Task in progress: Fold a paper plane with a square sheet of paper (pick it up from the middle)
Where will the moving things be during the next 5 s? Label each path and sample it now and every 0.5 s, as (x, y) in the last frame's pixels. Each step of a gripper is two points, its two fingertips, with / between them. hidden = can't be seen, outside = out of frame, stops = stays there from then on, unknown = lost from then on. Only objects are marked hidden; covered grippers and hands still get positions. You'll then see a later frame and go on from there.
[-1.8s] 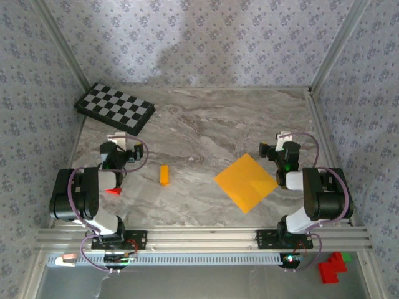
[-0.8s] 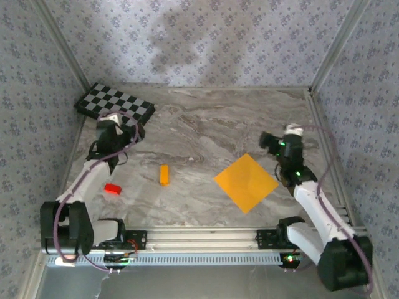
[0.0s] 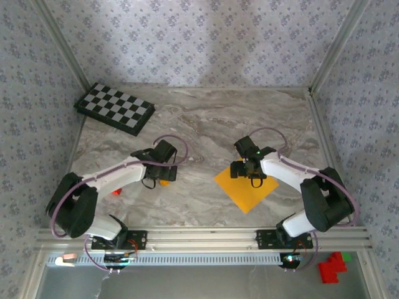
orange square paper sheet: (246, 183) (238, 179) (202, 181) (194, 182) (194, 182) (194, 182) (194, 182) (194, 182) (195, 181) (204, 176) (204, 176)
orange rectangular block: (164, 175) (155, 174) (153, 173) (153, 173) (153, 173) (153, 173) (153, 173) (153, 173) (153, 173) (153, 173) hidden
robot's left gripper: (147, 170)/(169, 173) (136, 170)/(157, 170) (129, 158)/(151, 153) (165, 174)/(187, 176) (178, 179)/(199, 184) (183, 180)/(204, 185) (182, 180)/(203, 186) (182, 181)/(202, 186) (186, 181)/(198, 184) (202, 175)/(208, 174) (198, 178)/(203, 176)
robot's right gripper: (236, 173)/(256, 174) (229, 172)/(246, 172) (187, 174)/(201, 169) (233, 143)/(250, 146) (244, 153)/(264, 155) (245, 151)/(265, 153) (244, 151)/(265, 153) (244, 152)/(265, 154) (244, 152)/(265, 154) (245, 151)/(266, 153) (223, 161)/(242, 157)

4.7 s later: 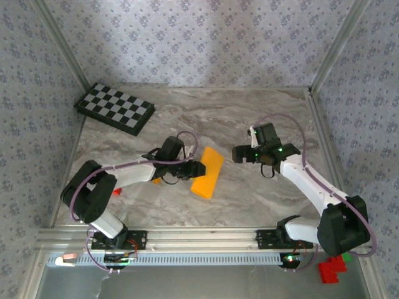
orange square paper sheet: (207, 173) (201, 178) (199, 179) (198, 178) (197, 177) (196, 177) stops
robot's left gripper: (202, 175)/(206, 173) (196, 181)/(201, 179) (194, 182)/(199, 180) (194, 183)/(200, 181) (191, 182)/(196, 181) (188, 181)/(196, 180) (187, 181)/(192, 181) stops
robot's right gripper: (236, 154)/(257, 153) (215, 167)/(228, 162) (208, 172)/(214, 170) (200, 168)/(204, 166) (202, 165)/(206, 163) (211, 162)/(217, 161) (211, 166)/(216, 165) (208, 168)/(213, 167) (203, 165)/(208, 165) stops

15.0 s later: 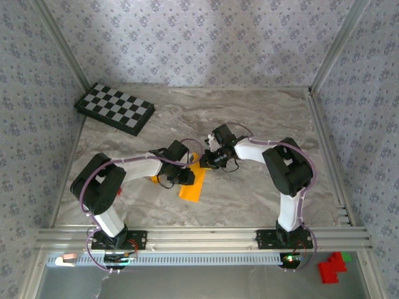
robot's left gripper: (185, 183)/(190, 184) (185, 183)/(190, 184) (185, 183)/(190, 183) (176, 183)/(186, 184) (175, 179)/(184, 179) (187, 175)/(191, 175) (191, 172)/(195, 171) (185, 176)/(188, 175) (183, 176)/(188, 176) (181, 186)/(186, 185) (179, 187)/(185, 186)

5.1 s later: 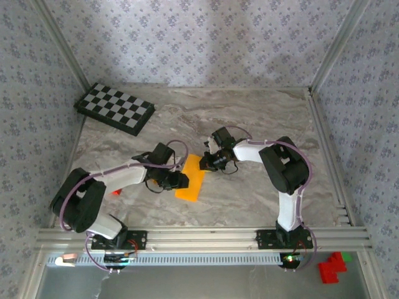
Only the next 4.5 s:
robot's left gripper: (182, 187)/(187, 187) (178, 191)/(183, 190) (177, 187)/(182, 186) (187, 168)/(192, 167) (187, 166)/(191, 164) (190, 159)/(194, 157) (191, 158)/(196, 156) (185, 159)/(191, 157) (187, 172)/(191, 171) (186, 176)/(187, 176)

